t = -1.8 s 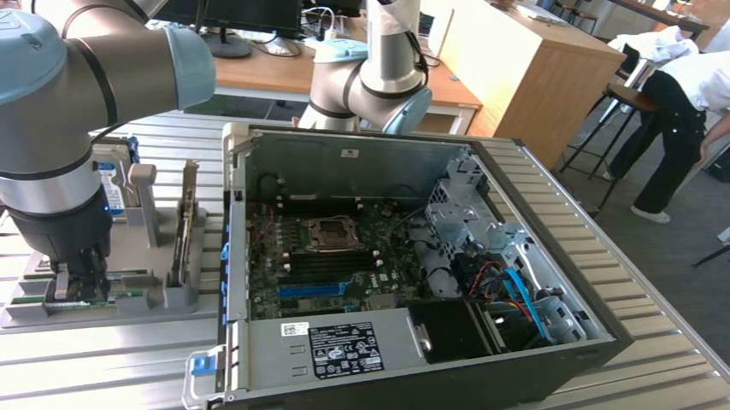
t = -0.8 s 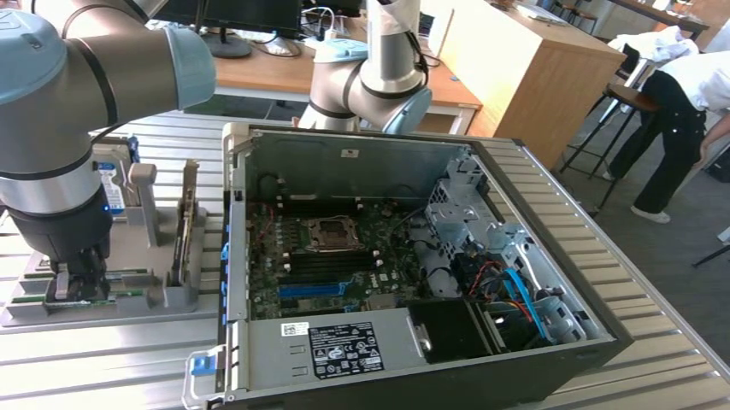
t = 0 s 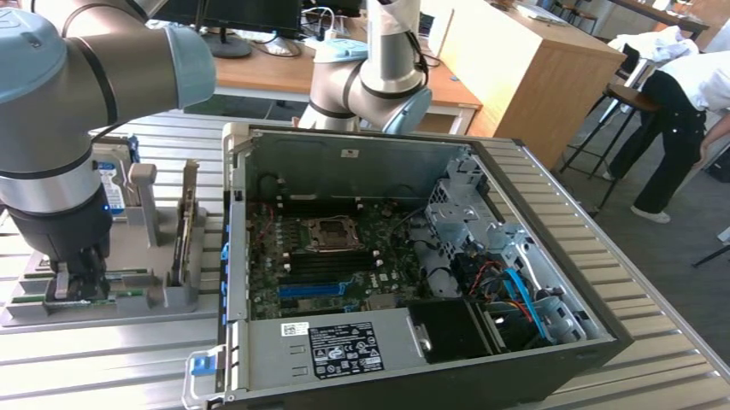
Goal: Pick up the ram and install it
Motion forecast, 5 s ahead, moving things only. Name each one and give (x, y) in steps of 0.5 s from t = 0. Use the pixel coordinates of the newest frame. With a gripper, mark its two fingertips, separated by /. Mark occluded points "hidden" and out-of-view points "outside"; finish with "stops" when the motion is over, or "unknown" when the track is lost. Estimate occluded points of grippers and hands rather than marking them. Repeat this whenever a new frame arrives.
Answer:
green RAM stick: (79, 303) (78, 301) (77, 297) (76, 293) (72, 285) (68, 278) (66, 271) (63, 264) (60, 256) (57, 249) (53, 238)
gripper: (99, 294)/(99, 295) (98, 293)/(98, 294) (97, 290)/(97, 291) (96, 286)/(95, 287) (93, 280)/(93, 281) (90, 273)/(90, 274) (87, 265)/(86, 266) (83, 257)/(82, 258) (79, 251)/(78, 252) (75, 244)/(75, 245) (71, 234)/(71, 235)

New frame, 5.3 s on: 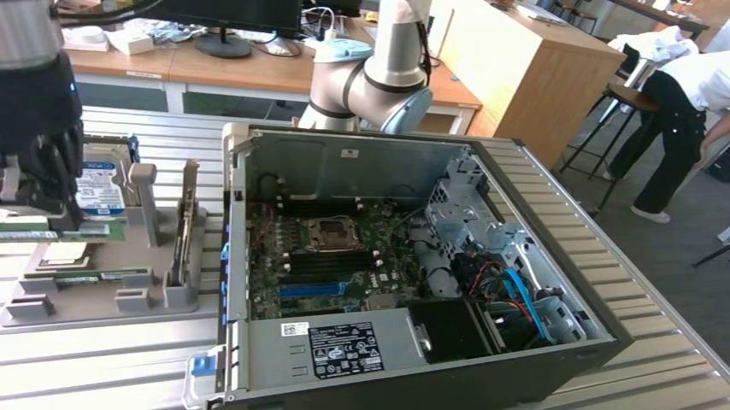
green RAM stick: (50, 231) (47, 221) (45, 210) (43, 199) (41, 189) (39, 178) (36, 167) (38, 166) (41, 165) (55, 165) (74, 166)
gripper: (69, 227)/(68, 228) (65, 217)/(64, 218) (60, 205)/(60, 206) (56, 194)/(56, 195) (52, 183)/(51, 184) (48, 171)/(47, 172) (44, 160)/(43, 161) (43, 157)/(42, 158) (47, 157)/(46, 158) (64, 158)/(63, 159) (85, 159)/(85, 160)

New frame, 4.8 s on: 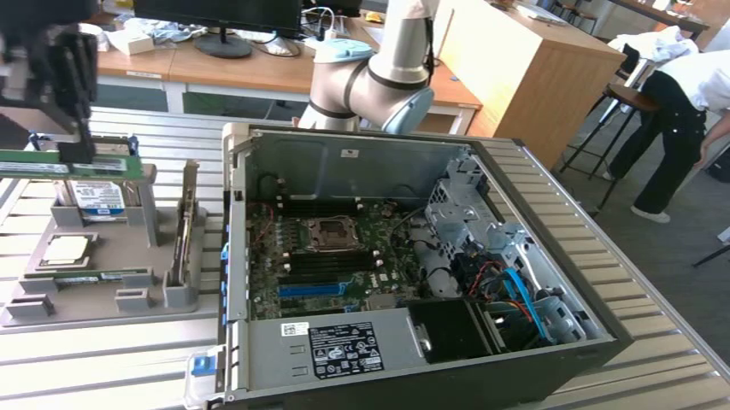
green RAM stick: (64, 165) (89, 166) (114, 167) (139, 168) (163, 169) (186, 170) (207, 170) (228, 171) (249, 172) (266, 172) (285, 173)
gripper: (76, 158)/(76, 159) (100, 159)/(100, 160) (126, 160)/(125, 161) (156, 161)/(156, 162) (185, 162)/(185, 163) (208, 163)/(208, 164) (229, 164)/(229, 165) (248, 165)/(248, 166) (267, 165)/(267, 166) (285, 166)/(286, 167) (304, 167)/(304, 168)

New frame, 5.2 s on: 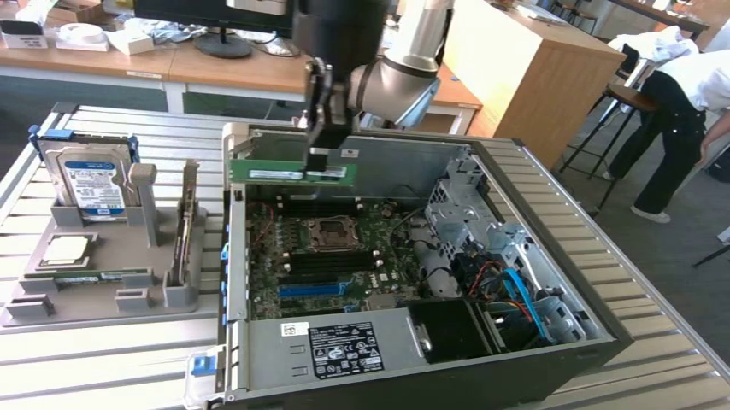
green RAM stick: (293, 173) (310, 174) (328, 174) (347, 174) (350, 172) (352, 170) (355, 168) (358, 166) (357, 162) stops
gripper: (311, 167)/(311, 168) (328, 168)/(328, 168) (345, 168)/(346, 169) (364, 169)/(364, 170) (379, 170)/(379, 170) (382, 170)/(382, 170) (381, 167)/(381, 168) (378, 162)/(379, 163) (376, 158)/(377, 159) (375, 155)/(375, 155) (374, 153)/(374, 153)

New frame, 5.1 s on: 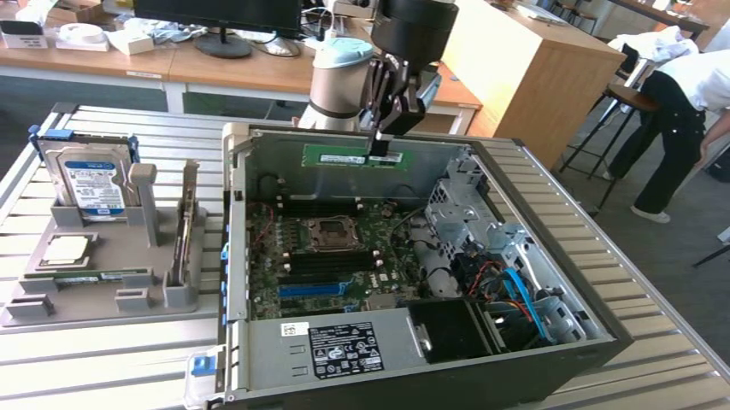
green RAM stick: (355, 157) (355, 159) (354, 165) (353, 170) (351, 175) (350, 181) (349, 186) (348, 191) (347, 196) (345, 200) (344, 204)
gripper: (374, 153)/(374, 153) (374, 154)/(374, 155) (372, 160)/(372, 161) (370, 166)/(370, 166) (368, 171)/(369, 172) (367, 176)/(367, 177) (365, 181)/(366, 182) (364, 186)/(364, 187) (363, 191)/(363, 191) (361, 195)/(362, 196) (360, 199)/(361, 200)

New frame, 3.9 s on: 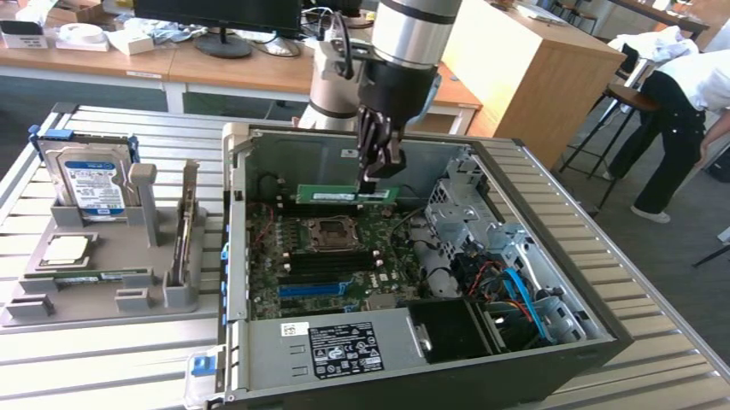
green RAM stick: (347, 195) (346, 199) (345, 203) (344, 207) (342, 211) (342, 212) (342, 213) (342, 214) (341, 217) (341, 221) (340, 224)
gripper: (363, 190)/(363, 190) (362, 194)/(362, 195) (361, 199)/(361, 199) (359, 203)/(359, 203) (358, 207)/(358, 208) (358, 208)/(358, 209) (358, 208)/(358, 209) (358, 209)/(358, 209) (357, 212)/(357, 212) (356, 216)/(356, 216) (355, 219)/(355, 220)

